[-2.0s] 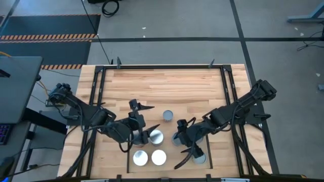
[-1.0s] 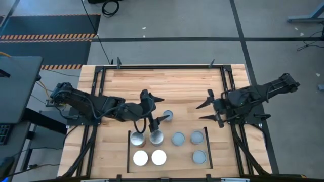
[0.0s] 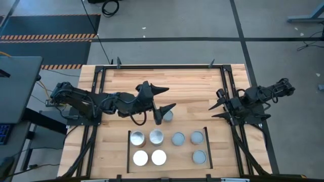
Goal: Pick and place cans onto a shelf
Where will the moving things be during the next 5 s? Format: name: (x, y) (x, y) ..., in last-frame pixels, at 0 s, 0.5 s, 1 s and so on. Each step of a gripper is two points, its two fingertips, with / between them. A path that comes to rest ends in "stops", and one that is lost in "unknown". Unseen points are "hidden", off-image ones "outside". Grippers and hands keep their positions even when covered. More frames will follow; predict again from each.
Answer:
robot's left gripper: (169, 88)/(176, 103) (169, 85)/(176, 98) (168, 85)/(176, 98) (155, 81)/(164, 92) (120, 82)/(130, 86) (115, 87)/(124, 90) (118, 93)/(128, 95) (124, 85)/(133, 87) (137, 86)/(146, 88) (141, 84)/(152, 86) (136, 89)/(147, 92)
robot's right gripper: (211, 117)/(208, 111) (229, 115)/(226, 110) (221, 114)/(218, 109) (217, 116)/(214, 111) (214, 115)/(211, 110) (212, 113)/(210, 108) (211, 113)/(209, 108) (214, 117)/(211, 112) (217, 120)/(214, 116) stops

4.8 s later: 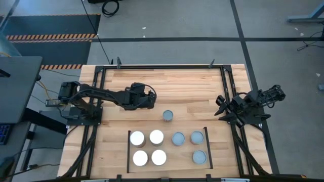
robot's left gripper: (140, 87)/(151, 90) (128, 91)/(138, 95) (128, 93)/(138, 97) (134, 91)/(142, 98) (137, 91)/(145, 97) (152, 100)/(157, 108) (164, 102)/(168, 111) (164, 103)/(167, 114) (163, 100)/(167, 110) stops

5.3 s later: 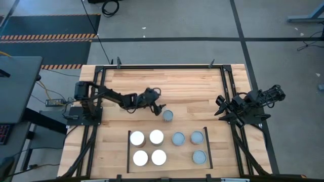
grey-lidded can: (168, 116) (169, 118) (171, 120) (171, 120) (171, 120) (171, 118) (171, 112) (171, 103) (170, 102) (170, 105) (170, 108)
robot's left gripper: (161, 97)/(166, 106) (166, 99)/(168, 110) (171, 103)/(173, 115) (170, 109)/(172, 121) (174, 113)/(175, 126) (170, 112)/(173, 124) (172, 111)/(174, 120) (172, 96)/(174, 105) (174, 99)/(172, 110) (173, 105)/(170, 116) (173, 106)/(170, 116)
robot's right gripper: (218, 120)/(214, 115) (218, 120)/(214, 115) (218, 120)/(214, 115) (218, 120)/(214, 115) (218, 120)/(214, 115) (218, 120)/(214, 115) (218, 120)/(214, 115) (220, 116)/(216, 111) (222, 104)/(220, 99) (183, 120)/(181, 114) (173, 119)/(171, 114)

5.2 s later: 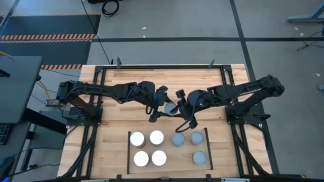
grey-lidded can: (171, 109) (172, 108) (175, 108) (177, 119) (178, 132) (179, 145) (180, 155) (180, 154) (180, 156) (180, 157) (179, 158)
robot's left gripper: (174, 105)/(171, 116) (175, 104)/(172, 116) (170, 98)/(166, 113) (153, 88)/(152, 103) (151, 86)/(150, 101) (151, 87)/(150, 102) (151, 87)/(150, 102) (151, 87)/(150, 102) (151, 87)/(150, 102) (151, 87)/(150, 102) (152, 84)/(151, 100)
robot's right gripper: (173, 117)/(171, 112) (172, 113)/(172, 113) (176, 112)/(176, 112) (179, 126)/(179, 126) (182, 160)/(182, 159) (183, 161)/(183, 161) (183, 163)/(182, 160) (183, 158)/(181, 155) (183, 165)/(181, 162) (181, 160)/(178, 157) (179, 160)/(176, 157)

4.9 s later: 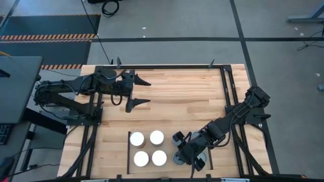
robot's left gripper: (151, 86)/(150, 101) (152, 80)/(153, 93) (134, 81)/(136, 89) (122, 89)/(123, 96) (126, 97)/(127, 104) (127, 100)/(127, 106) (128, 108)/(128, 108) (129, 107)/(129, 107) stops
robot's right gripper: (180, 160)/(177, 157) (177, 141)/(175, 139) (191, 94)/(191, 94) (214, 94)/(214, 94) (202, 104)/(202, 104) (202, 104)/(202, 104) (201, 101)/(201, 101) stops

